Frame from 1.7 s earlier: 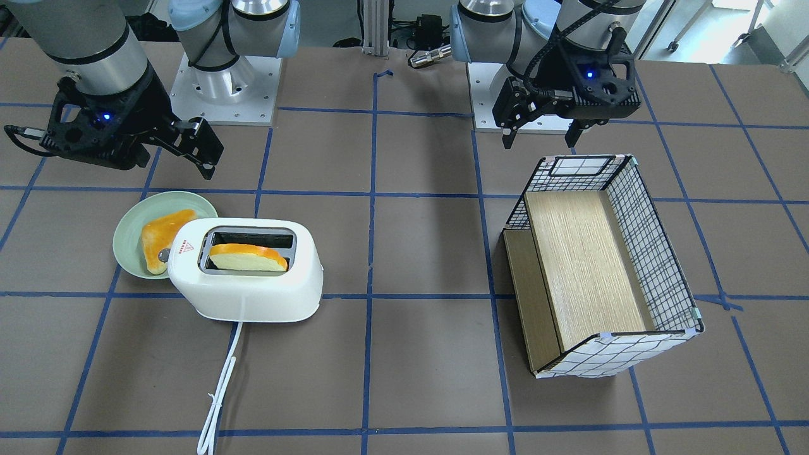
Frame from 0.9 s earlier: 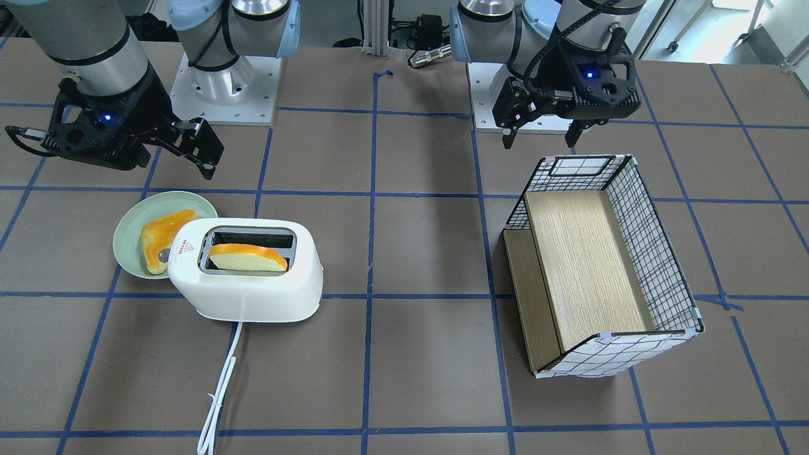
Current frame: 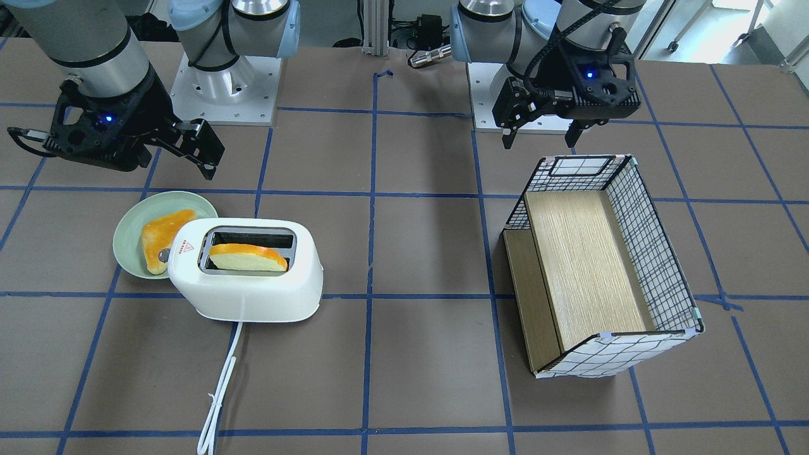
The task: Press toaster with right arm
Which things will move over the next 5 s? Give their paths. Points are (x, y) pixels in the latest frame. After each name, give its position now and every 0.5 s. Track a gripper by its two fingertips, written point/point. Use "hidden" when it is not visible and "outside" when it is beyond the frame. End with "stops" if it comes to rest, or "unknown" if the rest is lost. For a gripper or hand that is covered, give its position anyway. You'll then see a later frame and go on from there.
robot's right gripper: (210, 175)/(151, 164) (209, 176)/(150, 164) (206, 179)/(146, 167) (201, 183)/(146, 172) (165, 193)/(151, 191) (132, 209)/(132, 209) (136, 237)/(136, 237) (146, 252)/(146, 252) (155, 259)/(154, 259) (163, 260)/(163, 260) (168, 263)/(167, 263)

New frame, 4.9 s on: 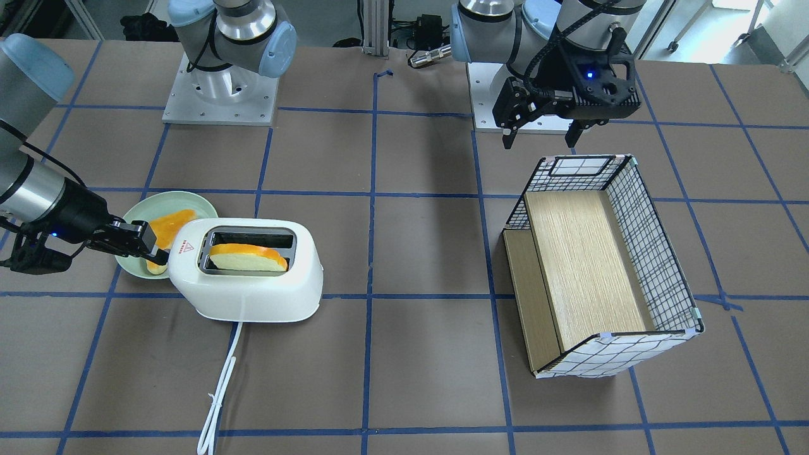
robot's right gripper: (167, 262)/(167, 262) (170, 268)/(170, 268) (172, 271)/(171, 271) (175, 273)/(175, 273) (177, 273)/(177, 273) (177, 274)/(177, 274) (176, 273)/(176, 273) (165, 273)/(151, 273) (140, 254)/(99, 252) (101, 221)/(52, 215) (132, 197)/(75, 187)

